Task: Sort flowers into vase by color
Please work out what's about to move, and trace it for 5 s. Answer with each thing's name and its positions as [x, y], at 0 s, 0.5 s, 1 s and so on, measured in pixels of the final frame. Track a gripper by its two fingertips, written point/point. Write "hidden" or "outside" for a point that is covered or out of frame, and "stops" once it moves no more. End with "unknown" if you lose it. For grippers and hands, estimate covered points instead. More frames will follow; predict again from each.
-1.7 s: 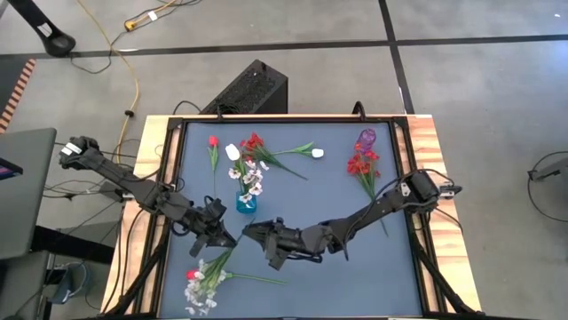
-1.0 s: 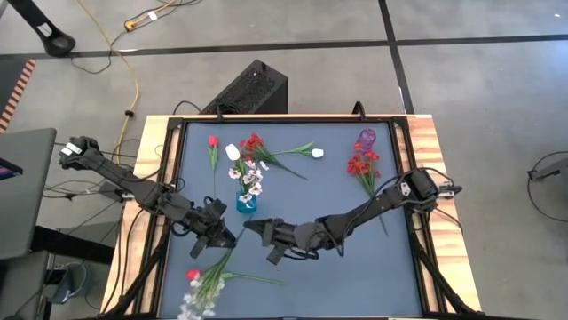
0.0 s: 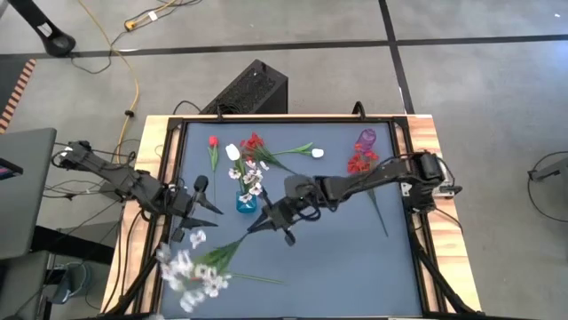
white flower bunch: [200, 269] [191, 245] [182, 220] [176, 204] [185, 196] [195, 190] [200, 185] [207, 180] [214, 178] [214, 183] [220, 186]
white flower bunch: [249, 182] [249, 180] [249, 177] [248, 177] [249, 178] [250, 179] [251, 180] [252, 180] [251, 189] [246, 197] [245, 196]
robot's left gripper: [222, 215]/[218, 225] [223, 218]/[219, 229] [228, 213]/[225, 224] [228, 214]/[228, 215] [230, 205]/[230, 205] [235, 193]/[235, 193] [236, 193]/[236, 193] [238, 189]/[238, 189] [246, 194]/[246, 194] [244, 195]/[244, 199] [239, 192]/[239, 203]
robot's right gripper: [249, 234]/[249, 233] [236, 223]/[236, 222] [234, 213]/[233, 212] [234, 218]/[233, 214] [249, 223]/[246, 209] [260, 226]/[257, 212] stops

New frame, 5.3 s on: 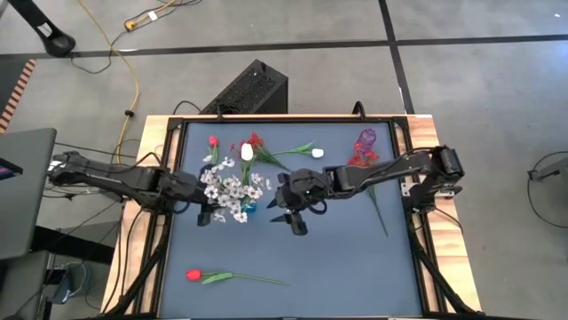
white tulip: [299, 151] [299, 151] [299, 151] [299, 151] [300, 152] [312, 140] [322, 130] [327, 128] [329, 149] [317, 170] [298, 173]
robot's left gripper: [231, 193]/[230, 205] [222, 193]/[223, 204] [217, 184]/[218, 195] [216, 178]/[218, 189] [216, 177]/[218, 189] [216, 178]/[218, 189] [217, 180]/[218, 191] [213, 196]/[213, 206] [206, 200]/[203, 211] [196, 183]/[194, 195] [196, 178]/[195, 189]
robot's right gripper: [271, 223]/[268, 209] [293, 212]/[292, 200] [297, 158]/[298, 149] [295, 150]/[296, 143] [300, 156]/[301, 151] [319, 144]/[319, 143] [329, 106]/[329, 105] [323, 113]/[323, 112] [332, 145]/[332, 145] [313, 178]/[313, 178] [294, 171]/[293, 171]

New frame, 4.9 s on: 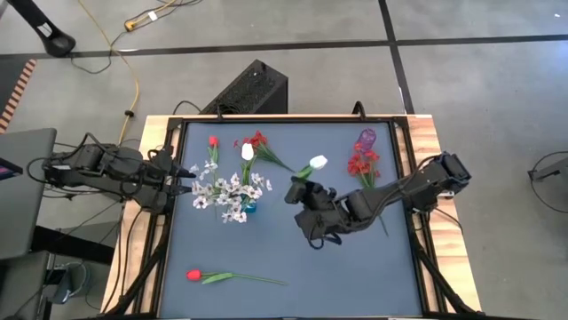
white tulip: [298, 177] [296, 157] [295, 157] [293, 159] [288, 157] [288, 158] [289, 157] [294, 156] [293, 157] [289, 157] [282, 160]
robot's right gripper: [294, 176]/[294, 176] [292, 154]/[291, 154] [290, 156]/[289, 156] [289, 156]/[288, 156] [282, 154]/[281, 154] [282, 153]/[281, 153] [286, 151]/[286, 151] [290, 154]/[290, 154] [288, 154]/[287, 154] [285, 152]/[285, 152] [277, 158]/[277, 157]

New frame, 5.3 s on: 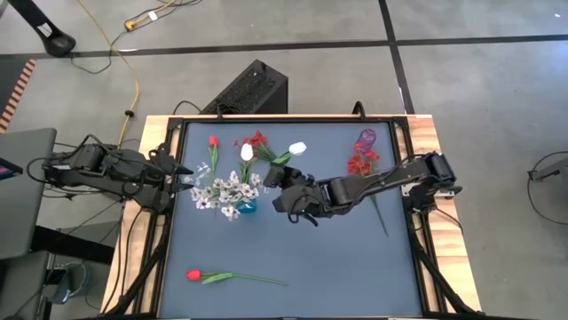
white tulip: [279, 164] [274, 169] [279, 179] [278, 175] [278, 175] [278, 175] [278, 175] [278, 175] [277, 175] [272, 177] [260, 176]
robot's right gripper: [274, 162]/[273, 162] [270, 170]/[268, 169] [274, 179]/[267, 175] [288, 206]/[281, 198] [305, 214]/[300, 205] [282, 207]/[281, 198] [262, 192]/[262, 183] [259, 191]/[258, 182] [255, 189]/[255, 186] [248, 188]/[248, 187] [241, 195]/[241, 193]

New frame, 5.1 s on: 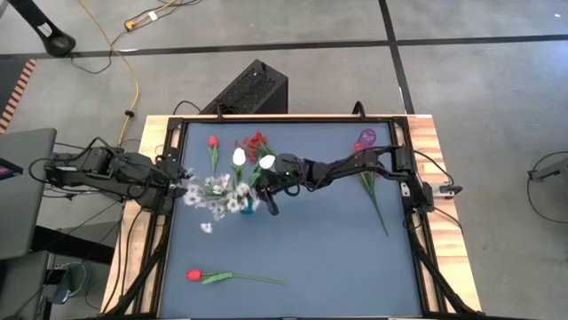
robot's left gripper: [198, 180]/[197, 192] [198, 180]/[197, 192] [198, 180]/[197, 192] [198, 180]/[197, 192] [198, 180]/[197, 192] [197, 180]/[196, 191] [193, 190]/[194, 200] [211, 201]/[211, 210] [198, 210]/[200, 217] [208, 202]/[206, 211] [198, 222]/[189, 231]
robot's right gripper: [243, 199]/[242, 196] [244, 198]/[243, 195] [248, 195]/[247, 192] [252, 196]/[248, 189] [267, 182]/[266, 176] [295, 173]/[295, 167] [333, 188]/[337, 182] [351, 203]/[356, 197] stops

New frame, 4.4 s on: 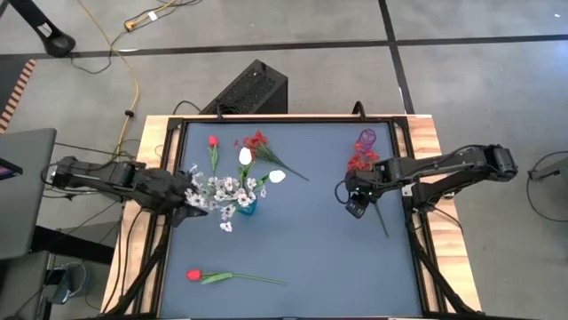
red flower bunch: [366, 175] [366, 175] [366, 175] [366, 175] [366, 175] [365, 175] [354, 174] [326, 147] [364, 90] [367, 92] [370, 94]
robot's left gripper: [208, 205]/[207, 214] [196, 217]/[187, 227] [203, 235]/[195, 244] [199, 248]/[191, 256] [201, 251]/[193, 259] [200, 251]/[192, 259] [202, 249]/[194, 257] [204, 247]/[197, 255] [207, 243]/[201, 251] stops
robot's right gripper: [353, 204]/[358, 198] [351, 204]/[355, 198] [353, 195]/[359, 190] [355, 191]/[364, 186] [369, 197]/[379, 192] [368, 196]/[377, 192] [363, 194]/[364, 193] [326, 163]/[326, 162] [363, 101]/[363, 101] [369, 95]/[369, 95] [371, 103]/[372, 102]

